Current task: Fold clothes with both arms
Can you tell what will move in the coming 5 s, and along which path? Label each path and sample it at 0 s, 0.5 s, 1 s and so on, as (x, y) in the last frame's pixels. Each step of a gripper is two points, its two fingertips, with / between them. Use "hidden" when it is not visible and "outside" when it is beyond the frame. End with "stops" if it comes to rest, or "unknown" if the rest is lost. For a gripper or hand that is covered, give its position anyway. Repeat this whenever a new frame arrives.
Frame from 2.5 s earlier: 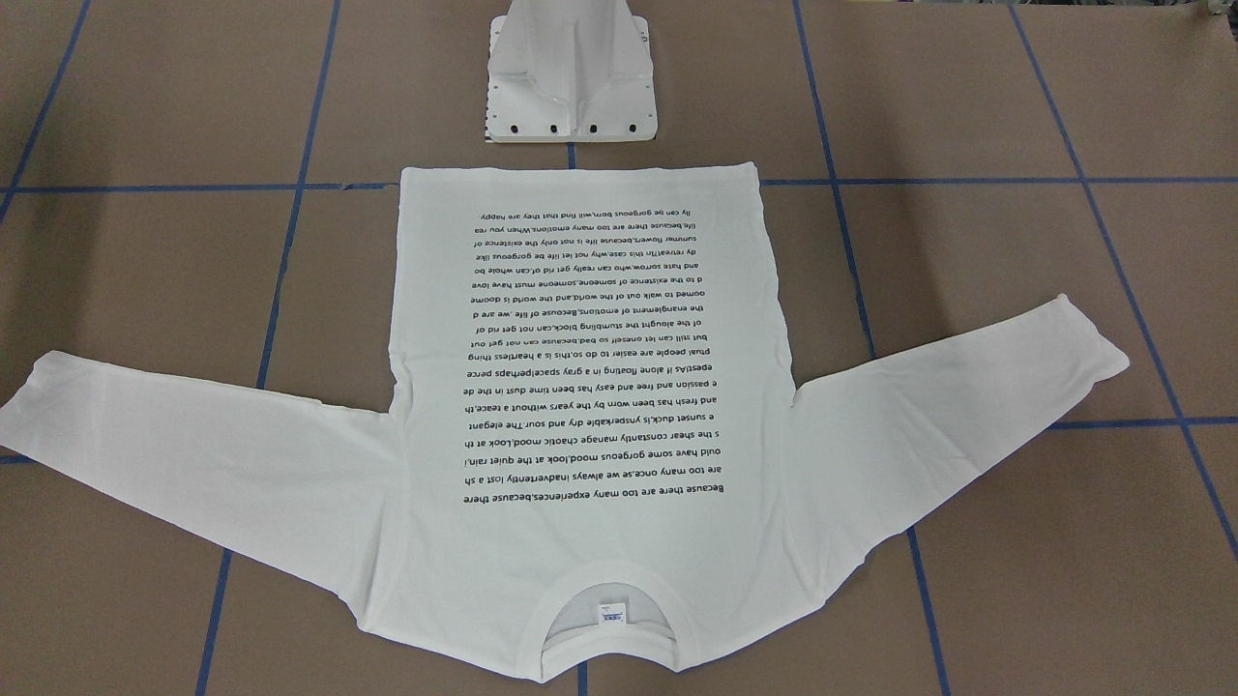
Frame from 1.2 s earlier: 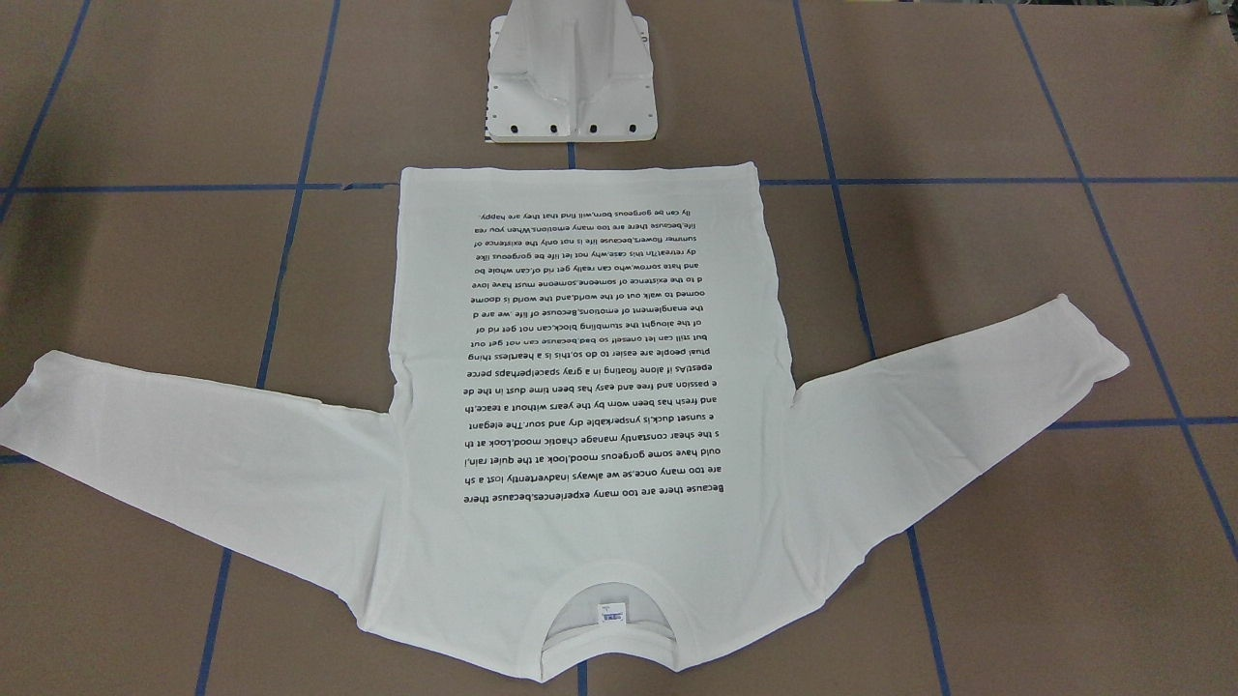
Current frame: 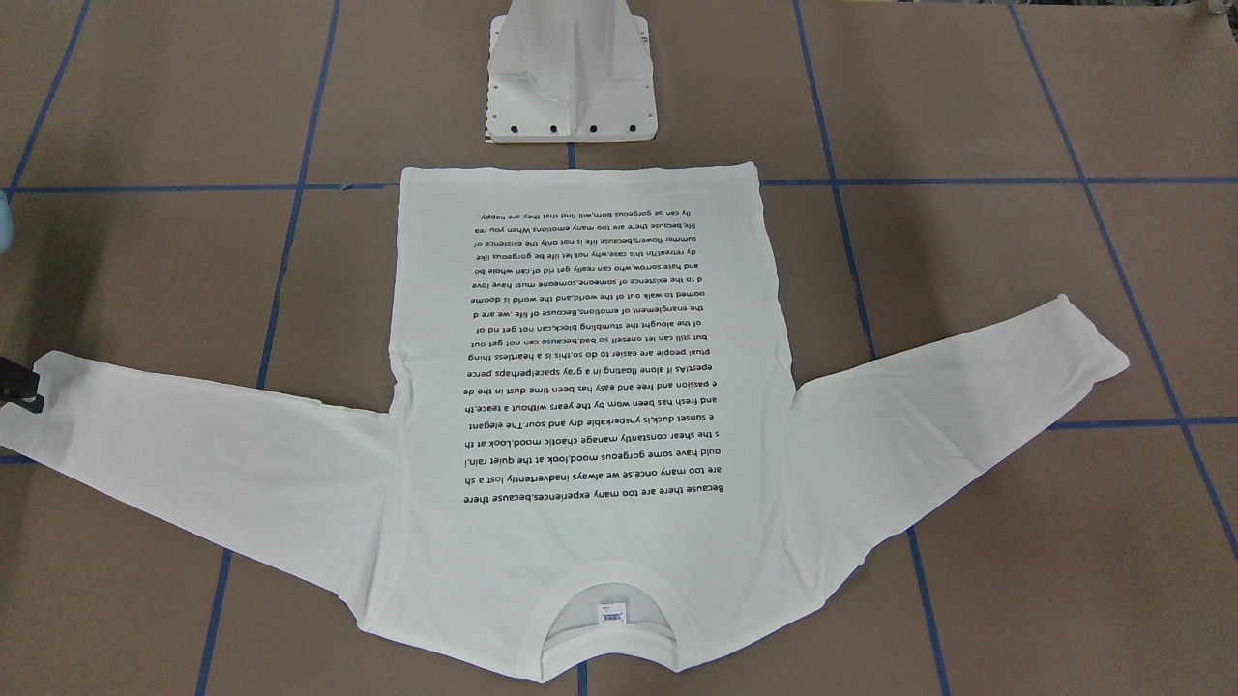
white long-sleeved printed shirt: (575, 425) (575, 425) (578, 425) (582, 424) (597, 424) (628, 425) (638, 424) stops
robot's right gripper: (39, 408)/outside (32, 411)/outside (22, 414)/(20, 414) (49, 398)/(48, 399) (208, 386)/(207, 386) (491, 363)/(490, 364) (612, 335)/(610, 335) (658, 310)/(657, 310) (677, 300)/(676, 300) (713, 297)/(711, 298) (722, 328)/(720, 329)

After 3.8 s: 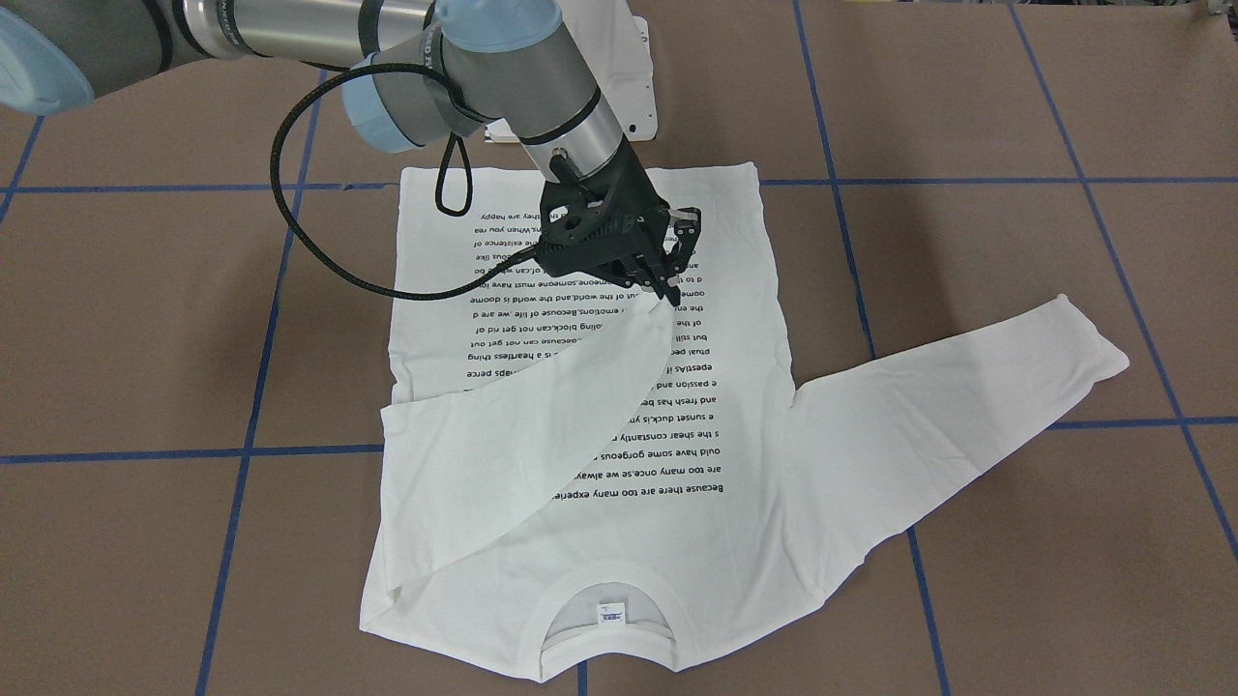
robot's left gripper: outside outside outside outside outside outside (1222, 380)/(1153, 371) (1150, 354)/(1092, 357) (1147, 340)/(1090, 347) (1124, 334)/(1068, 339) (1116, 335)/(1068, 339)
robot's right gripper: (674, 302)/(673, 302) (698, 293)/(696, 294) (720, 315)/(719, 315) (736, 352)/(735, 353) (761, 342)/(744, 345) (787, 332)/(718, 343) (683, 376)/(605, 376) (451, 405)/(363, 411) (265, 402)/(171, 418) (250, 394)/(156, 412) (253, 389)/(158, 407)

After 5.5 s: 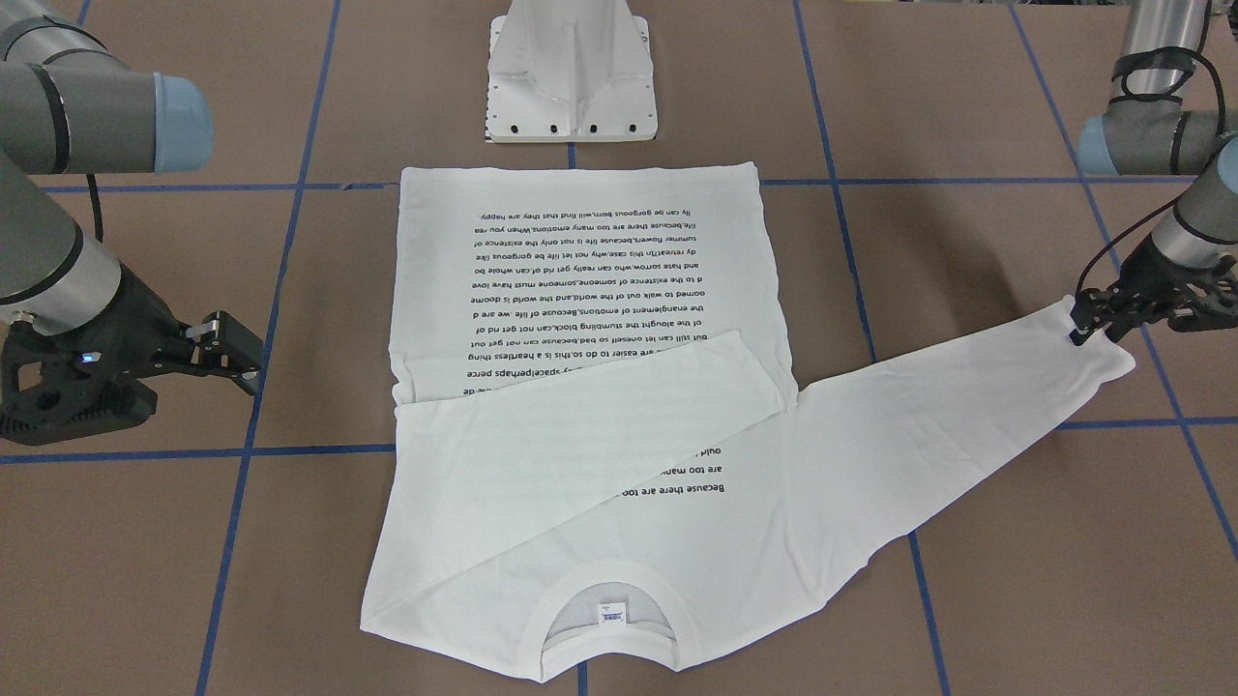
white long-sleeved printed shirt: (644, 421) (640, 422) (636, 423) (633, 423) (619, 423) (606, 423) (596, 423) stops
robot's left gripper: (1108, 338)/(1072, 341) (1083, 343)/(1082, 343) (1067, 347)/(1065, 347) (1002, 392)/(1001, 392) (881, 450)/(879, 450) (681, 441)/(679, 441) (558, 383)/(556, 382) (529, 385)/(526, 385) (483, 353)/(481, 352) (464, 357)/(462, 357) (453, 379)/(451, 379)
robot's right gripper: (254, 387)/(160, 405) (251, 387)/(158, 405) (239, 386)/(146, 403) (196, 363)/(103, 378) (153, 340)/(60, 356) (149, 342)/(55, 357) (149, 345)/(54, 360) (147, 352)/(53, 365) (146, 359)/(53, 371) (146, 360)/(54, 371) (151, 373)/(58, 384)

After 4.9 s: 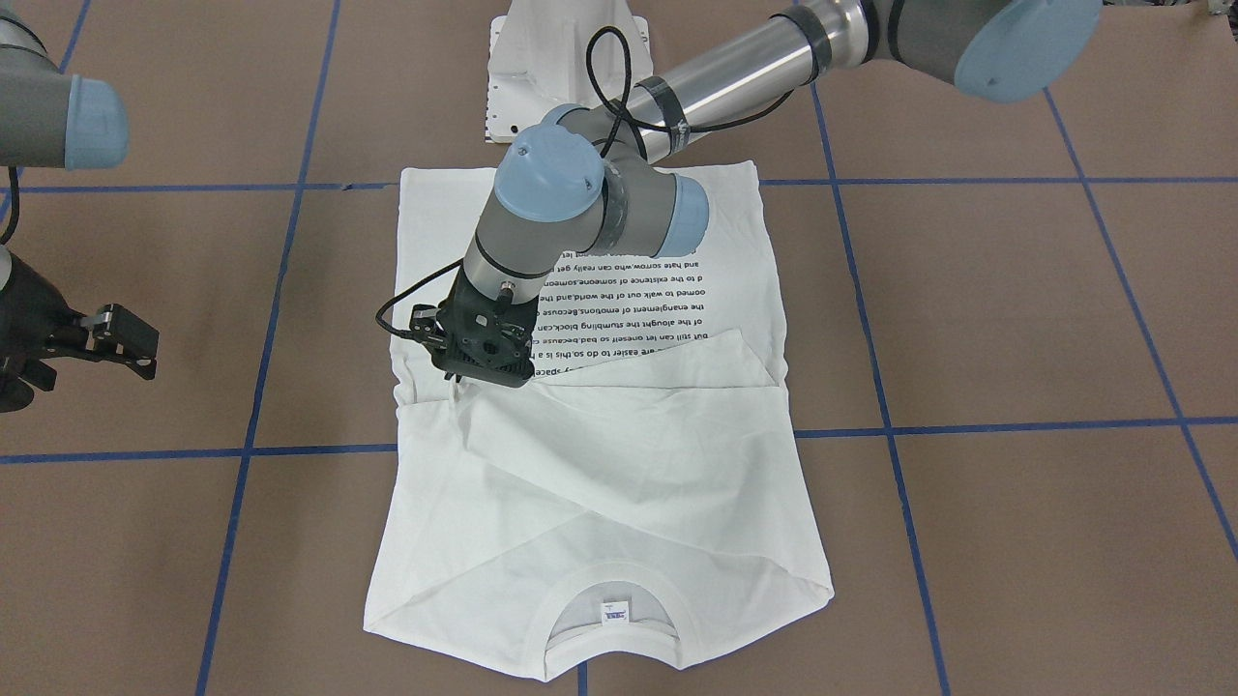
robot's left gripper: (453, 376)/(452, 375) (457, 407)/(455, 406) (457, 411)/(455, 410) (471, 412)/(423, 398) (515, 412)/(439, 391) (655, 375)/(583, 353) (799, 305)/(731, 284) (881, 245)/(814, 227) stops
robot's right gripper: (151, 371)/(57, 382) (152, 380)/(59, 391) (151, 393)/(59, 403) (152, 403)/(61, 415) (165, 384)/(74, 396) (250, 314)/(167, 321) (385, 243)/(312, 245) (444, 194)/(381, 195) (438, 183)/(378, 181) stops

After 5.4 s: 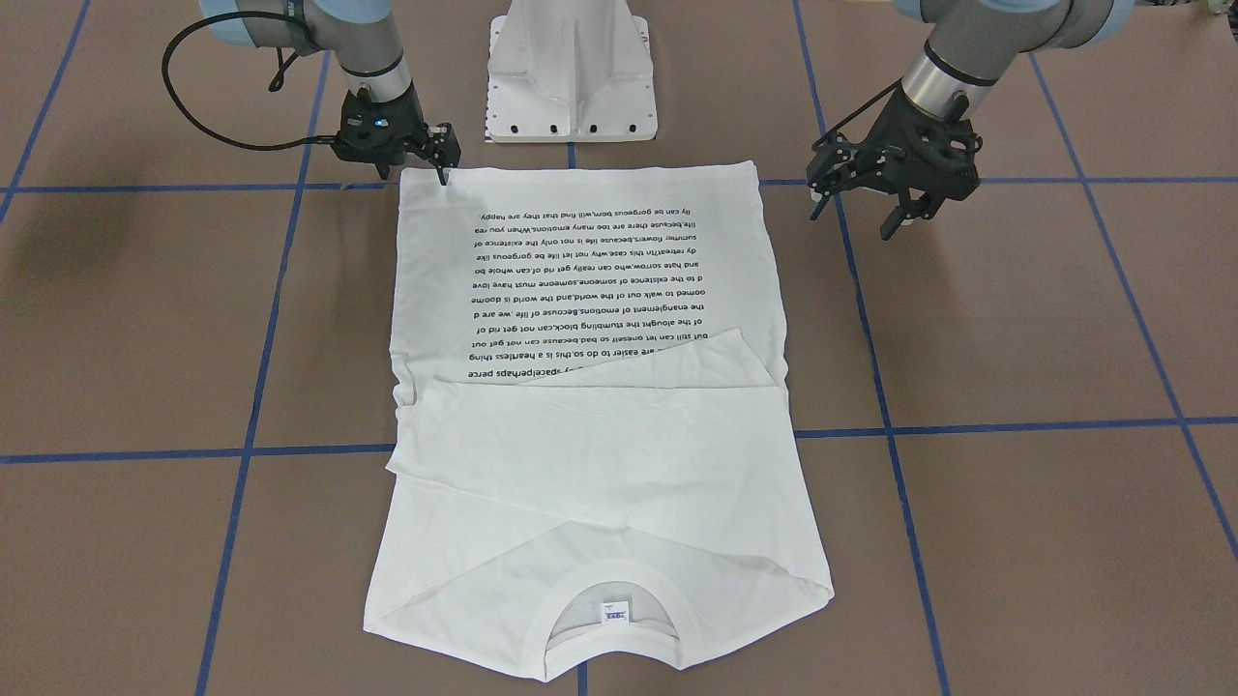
robot's left gripper: (879, 237)/(813, 218) (873, 236)/(807, 217) (872, 238)/(806, 218) (869, 239)/(803, 219) (869, 232)/(804, 217) (797, 185)/(744, 184) (767, 161)/(716, 165) (760, 155)/(711, 162) stops
robot's right gripper: (443, 183)/(388, 178) (429, 187)/(391, 183) (421, 187)/(395, 184) (413, 181)/(410, 181) (420, 184)/(417, 184) (426, 178)/(424, 178) (422, 183)/(420, 183) stops

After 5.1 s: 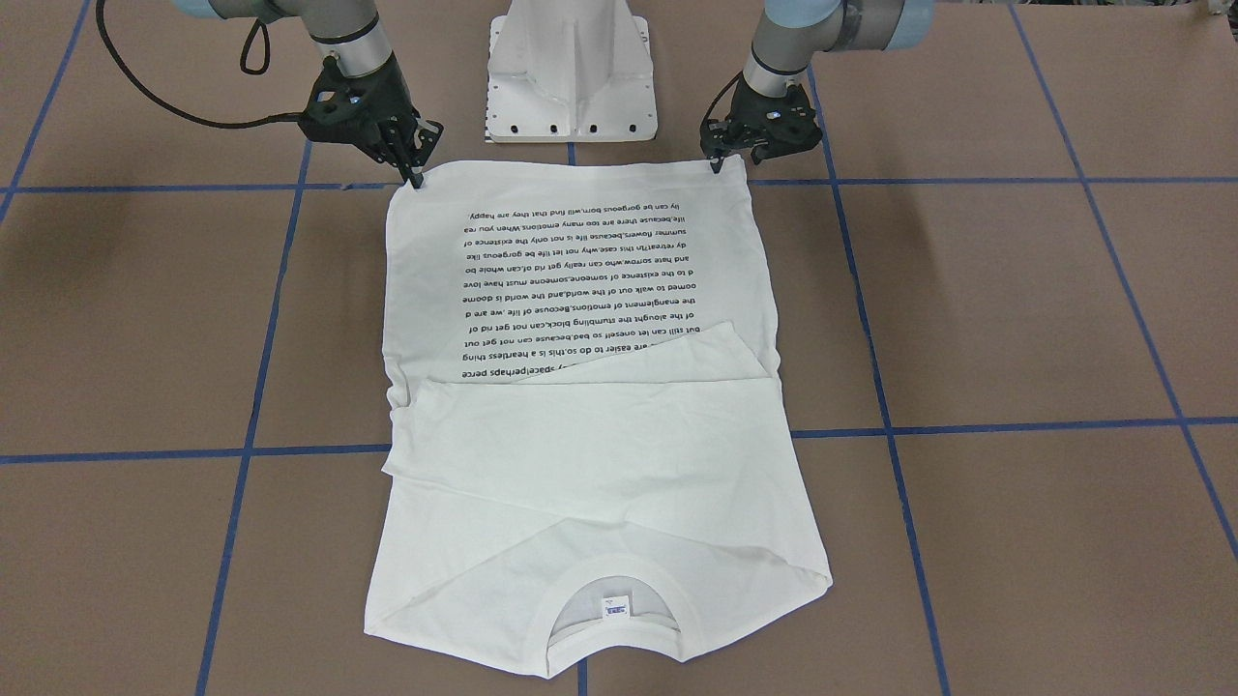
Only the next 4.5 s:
white long-sleeved printed shirt: (590, 418) (590, 418) (590, 418) (590, 418) (585, 365) (580, 314) (577, 294) (576, 285) (583, 345) (585, 372)
robot's left gripper: (753, 161)/(713, 170) (748, 163)/(715, 170) (729, 166)/(718, 168) (725, 170)/(723, 170) (719, 145)/(717, 145) (711, 48)/(710, 48) (711, 16)/(709, 16) (745, 59)/(743, 59) (760, 161)/(758, 161) (798, 276)/(797, 276)
robot's right gripper: (417, 187)/(415, 186) (415, 188)/(412, 188) (414, 189)/(411, 189) (414, 188)/(412, 187) (402, 155)/(399, 155) (373, 67)/(370, 67) (359, 35)/(356, 35) (369, 101)/(366, 101) (358, 218)/(356, 218) (358, 320)/(355, 319)

